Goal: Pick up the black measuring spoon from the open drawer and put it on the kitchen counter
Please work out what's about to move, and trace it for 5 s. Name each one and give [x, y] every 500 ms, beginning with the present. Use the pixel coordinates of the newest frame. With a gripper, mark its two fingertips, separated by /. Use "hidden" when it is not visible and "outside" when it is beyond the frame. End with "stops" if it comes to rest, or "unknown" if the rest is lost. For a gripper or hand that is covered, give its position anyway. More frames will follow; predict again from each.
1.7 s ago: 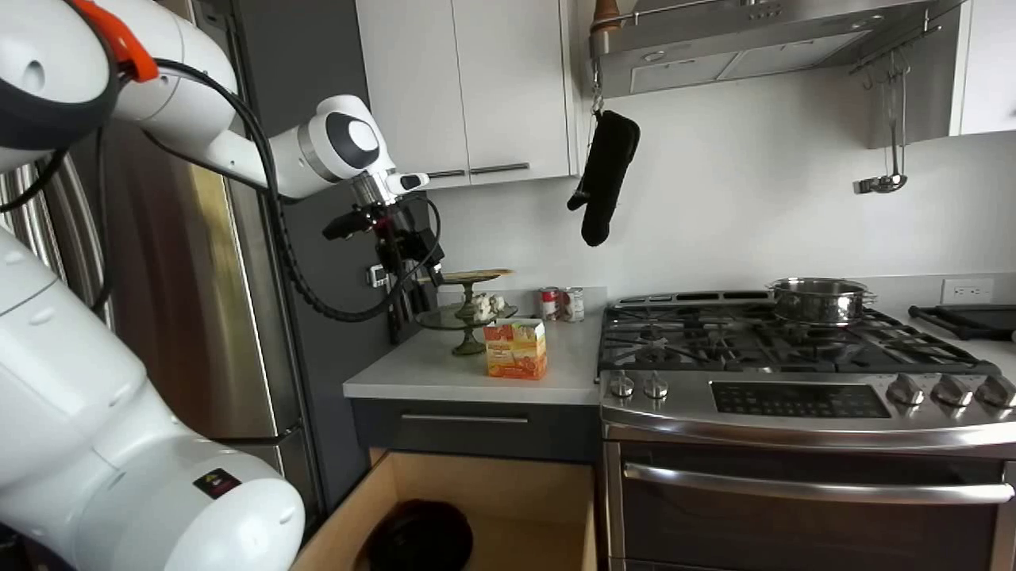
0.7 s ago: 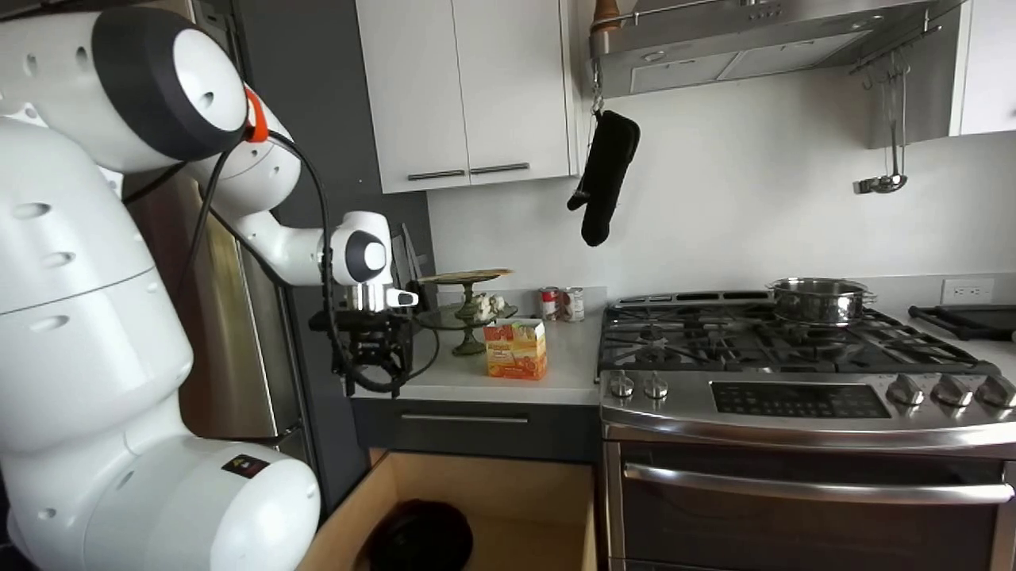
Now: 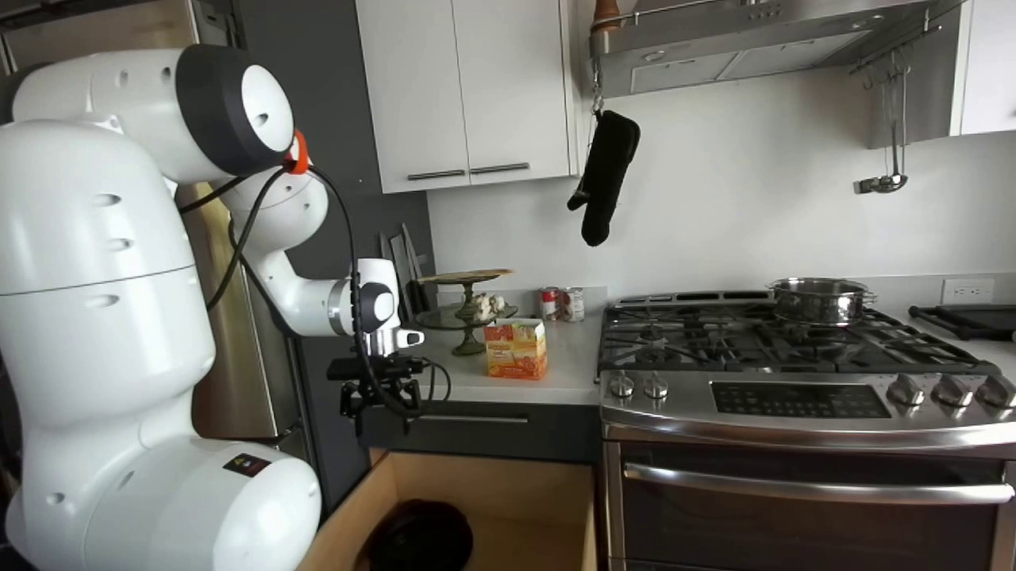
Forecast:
gripper: [408, 433]/[364, 436] [417, 440]/[374, 443] [425, 488]/[385, 491] [424, 502]/[386, 509] [420, 510]/[382, 522] [421, 516]/[384, 527] [425, 539]/[388, 551] [428, 546]/[393, 558] [427, 547]/[393, 559] [425, 557]/[396, 567] [417, 564]/[408, 568]

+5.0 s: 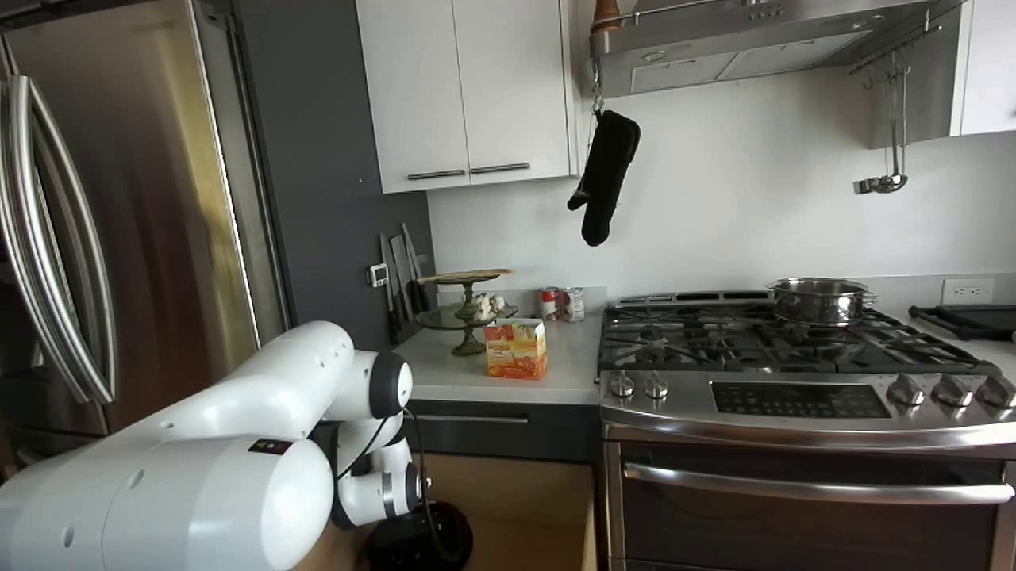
black measuring spoon: [419, 563] [419, 562] [419, 561] [414, 557] [408, 550] [400, 522] [394, 484] [394, 480] [390, 453] [393, 416] [395, 404]
gripper: [417, 564]/[408, 568] [416, 565]/[409, 567] [419, 550]/[412, 553] [416, 545]/[410, 548] [401, 556]/[393, 558] [401, 534]/[393, 537] [396, 500]/[388, 501] [393, 499]/[385, 500] [392, 473]/[384, 475] [385, 434]/[377, 436] [394, 418]/[386, 420]

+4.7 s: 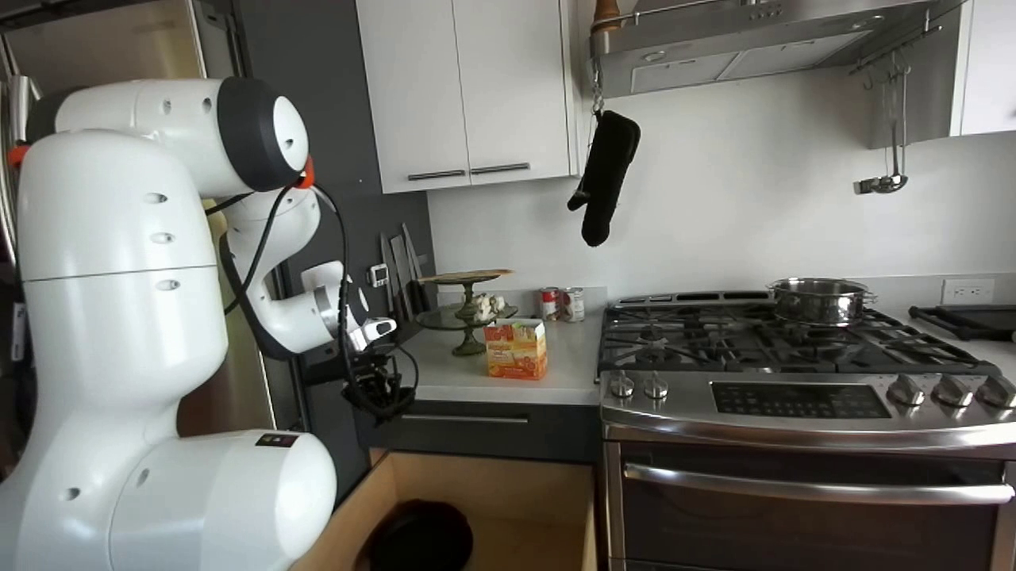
black measuring spoon: [395, 404] [399, 400] [416, 380] [431, 363] [438, 360] [445, 363] [452, 366] stops
gripper: [393, 419]/[385, 420] [393, 419]/[386, 421] [412, 398]/[405, 399] [428, 372]/[421, 374] [432, 368]/[426, 369] [436, 378]/[430, 377] [446, 377]/[440, 377] [451, 375]/[446, 374] [455, 370]/[447, 370] [456, 367]/[434, 365] [437, 361]/[410, 362]

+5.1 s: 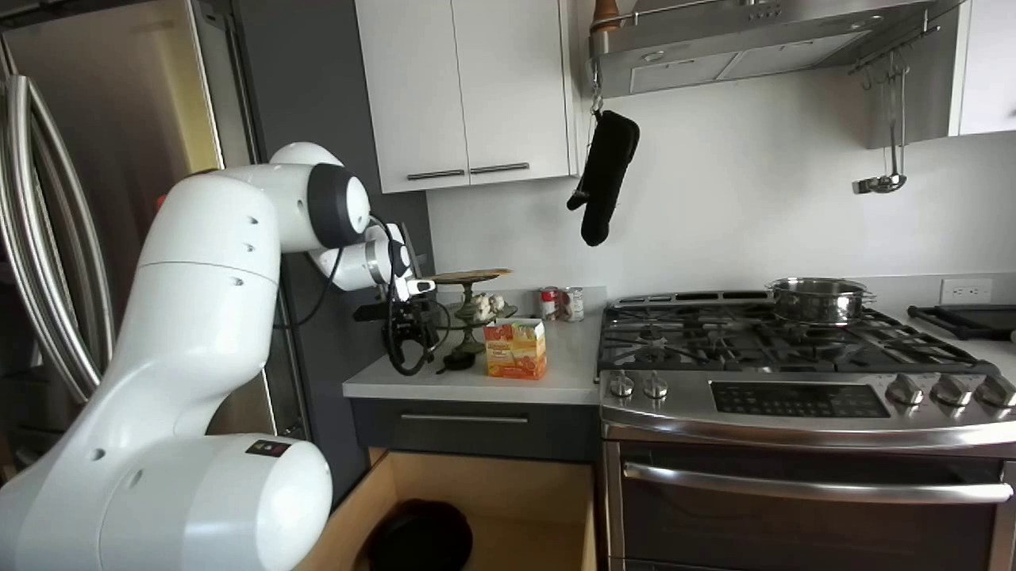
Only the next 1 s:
gripper: [434, 362]/[407, 364] [421, 356]/[393, 362] [410, 352]/[382, 358]

